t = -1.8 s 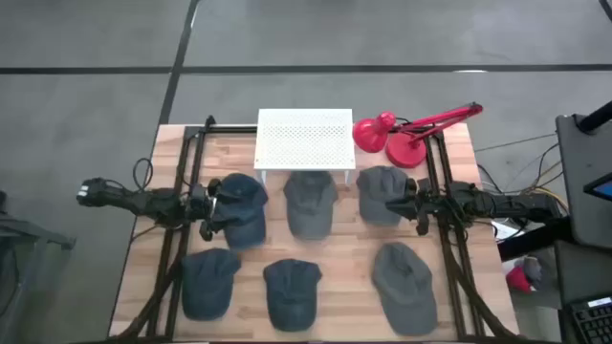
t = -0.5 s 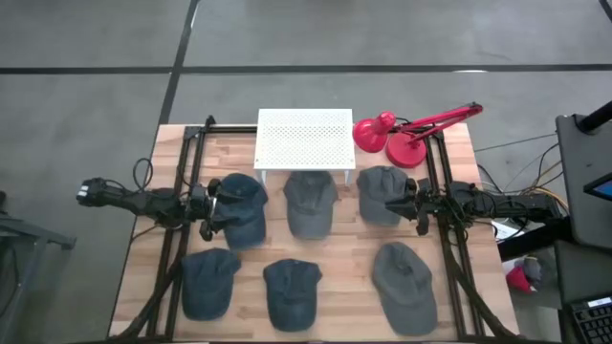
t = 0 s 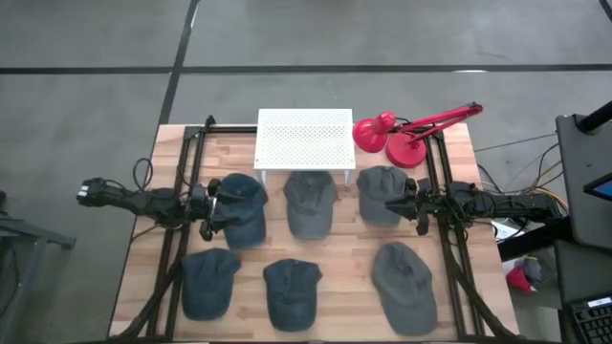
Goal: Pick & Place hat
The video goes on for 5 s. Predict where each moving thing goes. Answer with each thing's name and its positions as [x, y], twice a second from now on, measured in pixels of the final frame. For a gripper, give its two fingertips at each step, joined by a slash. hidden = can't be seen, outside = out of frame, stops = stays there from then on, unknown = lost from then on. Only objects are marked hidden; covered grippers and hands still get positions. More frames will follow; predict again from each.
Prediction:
robot's right gripper: [386, 206]/[385, 203] [386, 206]/[385, 203] [386, 206]/[385, 203] [386, 206]/[385, 203] [386, 205]/[385, 203] [391, 194]/[391, 192] [392, 194]/[394, 192] [386, 193]/[395, 187] [384, 192]/[400, 187] [379, 192]/[396, 188] [378, 194]/[394, 191]

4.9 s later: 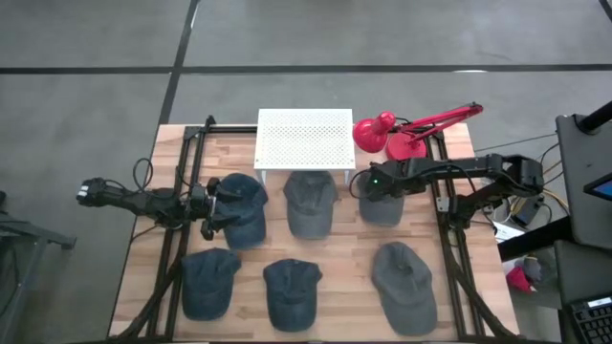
gray baseball cap: [382, 195] [383, 195] [385, 195] [386, 195] [373, 179] [359, 163] [346, 145] [337, 133] stops
robot's right gripper: [378, 193]/[394, 190] [379, 196]/[391, 195] [386, 196]/[388, 196] [391, 194]/[391, 194] [386, 202]/[387, 201] [366, 170]/[365, 170] [353, 140]/[354, 140] [347, 125]/[348, 125] [337, 129]/[339, 129] stops

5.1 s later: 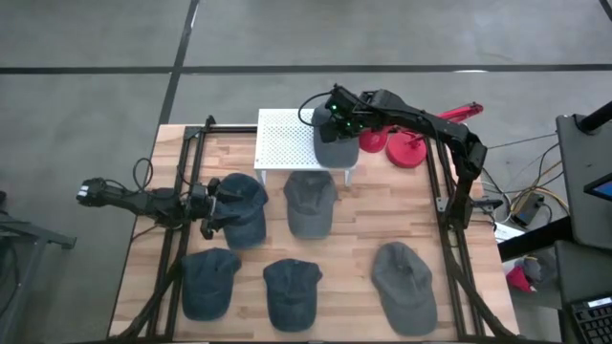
robot's right gripper: [340, 131]/[343, 131] [338, 132]/[345, 131] [336, 133]/[346, 132] [336, 131]/[347, 130] [317, 122]/[327, 120] [303, 132]/[312, 126] [298, 141]/[306, 134] [305, 133]/[313, 125] [309, 128]/[318, 121] [318, 123]/[327, 116] [345, 171]/[353, 162]

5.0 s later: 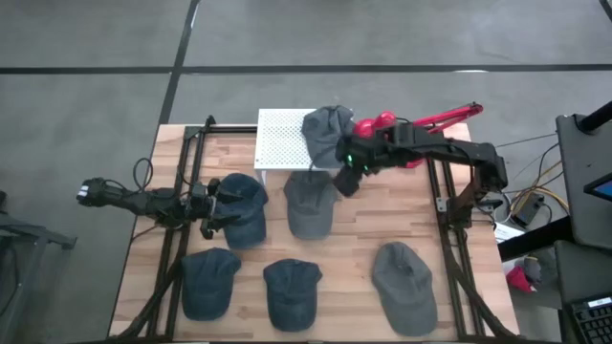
large gray baseball cap: [404, 288] [404, 288] [404, 288] [404, 288] [404, 288] [404, 288] [397, 289] [389, 291] [381, 287] [364, 252] [340, 174]
robot's right gripper: [345, 171]/[353, 162] [364, 224]/[372, 214] [386, 262]/[396, 253] [410, 288]/[424, 276] [404, 295]/[421, 283] [399, 292]/[417, 283] [400, 293]/[412, 288] [399, 295]/[400, 294] [390, 282]/[390, 282] [373, 248]/[373, 248] [354, 172]/[355, 172]

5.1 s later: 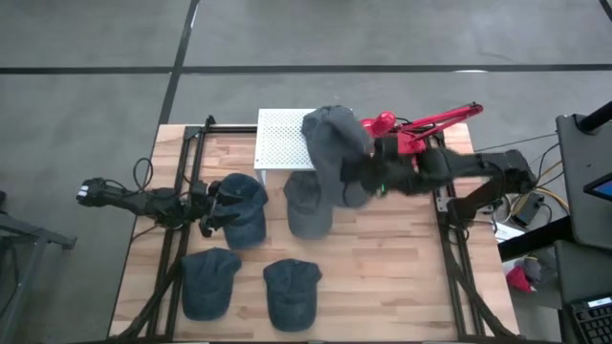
large gray baseball cap: [339, 156] [326, 116] [323, 121] [329, 120] [331, 124] [331, 128] stops
robot's right gripper: [355, 157]/[355, 157] [340, 114]/[340, 114] [333, 117]/[334, 117] [338, 117]/[338, 117] [340, 120]/[340, 121] [340, 125]/[341, 126] [338, 124]/[339, 124] [336, 123]/[342, 124] [335, 116]/[344, 117] [332, 138]/[340, 137] [325, 177]/[331, 174]

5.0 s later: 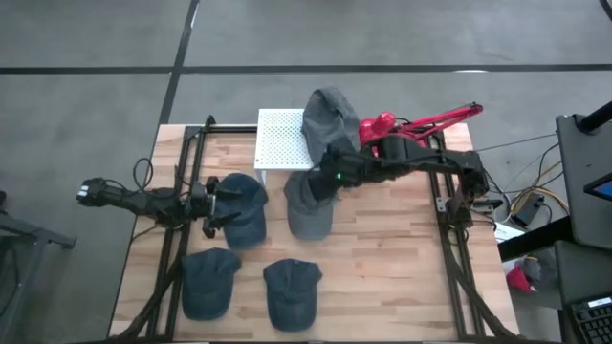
gray baseball cap: [311, 203] [311, 203] [311, 203] [311, 203] [311, 203] [319, 211] [327, 219] [335, 227] [336, 228] [337, 228] [333, 232]
robot's right gripper: [325, 177]/[331, 174] [319, 204]/[329, 198] [300, 210]/[315, 203] [302, 208]/[316, 203] [311, 206]/[325, 203] [319, 209]/[332, 206] [335, 229]/[348, 226] [334, 225]/[347, 221] [334, 222]/[346, 218] [337, 234]/[349, 229] [334, 233]/[339, 231]

